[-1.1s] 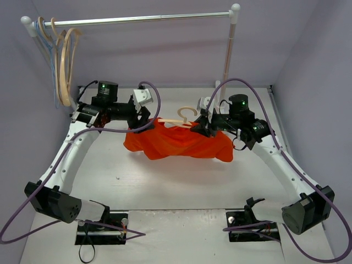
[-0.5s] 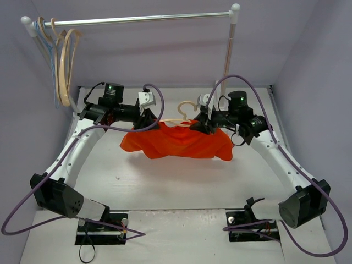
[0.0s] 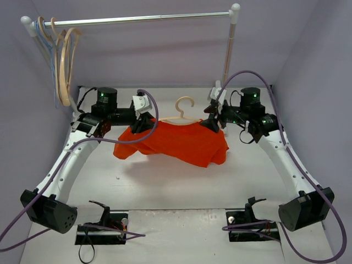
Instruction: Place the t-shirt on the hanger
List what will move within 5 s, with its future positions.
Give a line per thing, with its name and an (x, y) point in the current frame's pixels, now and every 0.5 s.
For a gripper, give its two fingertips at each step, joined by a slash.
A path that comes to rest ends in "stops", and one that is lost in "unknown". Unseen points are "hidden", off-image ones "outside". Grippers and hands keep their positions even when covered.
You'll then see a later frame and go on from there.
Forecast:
orange t-shirt: (173, 141) (177, 128) (164, 71) (137, 103) (126, 92) (124, 94) (116, 94) (108, 95) (102, 92) (99, 90) (96, 90)
beige hanger: (179, 118) (177, 98) (155, 26) (131, 53) (117, 35) (114, 37) (94, 39) (83, 42) (81, 43) stops
robot's left gripper: (157, 121)/(158, 125) (153, 103)/(155, 106) (117, 43)/(123, 48) (103, 69)/(108, 72) (92, 49)/(97, 51) (96, 44)/(100, 46) (75, 45)/(80, 47) (71, 58)/(75, 60) (62, 58)/(76, 64) (53, 52)/(81, 56) (106, 121)/(124, 125)
robot's right gripper: (200, 123)/(204, 111) (217, 110)/(230, 92) (226, 100)/(245, 82) (224, 103)/(242, 86) (222, 103)/(240, 87) (219, 104)/(236, 87) (216, 112)/(231, 96) (215, 114)/(230, 99) (213, 116)/(228, 100) (216, 113)/(235, 97) (233, 115)/(259, 105)

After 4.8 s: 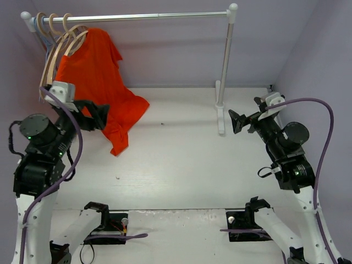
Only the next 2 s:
robot's left gripper: (90, 99)/(111, 102) (97, 145)/(116, 147) (97, 150)/(116, 152) stops
robot's right gripper: (230, 110)/(255, 97) (240, 126)/(265, 121) (245, 128)/(271, 128) stops

